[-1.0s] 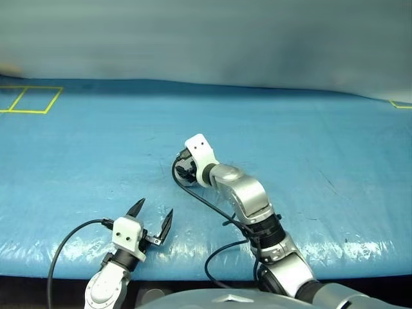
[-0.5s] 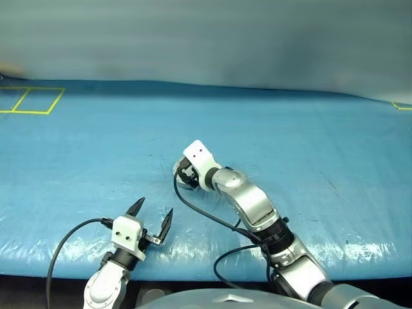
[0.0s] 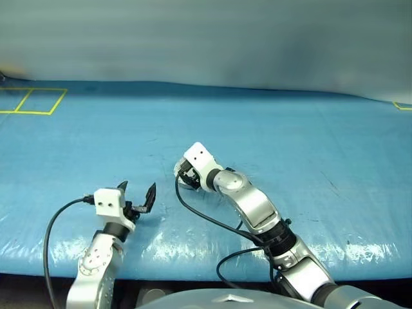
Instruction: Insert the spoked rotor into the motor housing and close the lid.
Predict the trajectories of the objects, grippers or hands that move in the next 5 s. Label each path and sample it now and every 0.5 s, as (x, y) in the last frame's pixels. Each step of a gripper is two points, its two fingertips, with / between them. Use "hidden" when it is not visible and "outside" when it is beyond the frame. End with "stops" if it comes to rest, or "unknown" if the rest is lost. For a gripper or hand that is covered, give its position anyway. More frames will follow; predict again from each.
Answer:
round silver motor lid: (190, 171) (190, 171) (190, 171) (190, 171) (191, 171) (193, 171) (195, 170) (198, 170) (197, 171) (194, 171) (189, 172)
left gripper: (127, 181)/(155, 182) (156, 156)/(162, 155) (175, 158)/(175, 162) (179, 162)/(178, 165) (180, 165)/(178, 169) (183, 166)/(180, 169) (186, 163)/(183, 168) (188, 164)/(185, 168) (187, 164)/(184, 169) (184, 164)/(181, 169) (180, 164)/(178, 170)
right gripper: (180, 175)/(194, 164) (181, 174)/(195, 164) (180, 174)/(195, 164) (180, 174)/(194, 164) (181, 174)/(195, 164) (183, 174)/(200, 162) (191, 180)/(210, 170) (209, 168)/(217, 170) (204, 166)/(209, 175) (193, 170)/(200, 180) (192, 173)/(197, 181)

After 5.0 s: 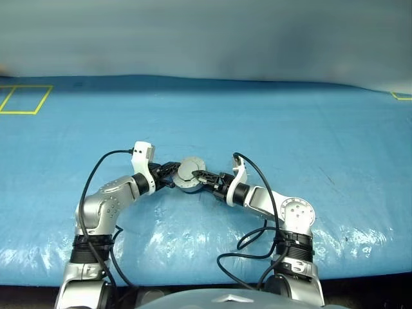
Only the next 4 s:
round silver motor lid: (189, 172) (187, 165) (176, 152) (163, 158) (161, 163) (147, 142) (151, 132) (156, 131) (159, 130)
round silver motor housing: (189, 176) (187, 169) (177, 157) (164, 162) (162, 167) (148, 145) (152, 135) (156, 135) (159, 135)
left gripper: (180, 164)/(178, 170) (152, 154)/(151, 161) (148, 152)/(149, 166) (154, 153)/(157, 172) (160, 157)/(161, 171) (148, 135)/(149, 148) (151, 131)/(151, 142) (153, 140)/(152, 147) (153, 161)/(147, 162)
right gripper: (192, 173)/(197, 181) (190, 165)/(193, 175) (181, 153)/(184, 165) (169, 158)/(173, 172) (166, 164)/(173, 178) (180, 172)/(198, 171) (192, 177)/(214, 167) (193, 179)/(216, 166) (192, 182)/(216, 167)

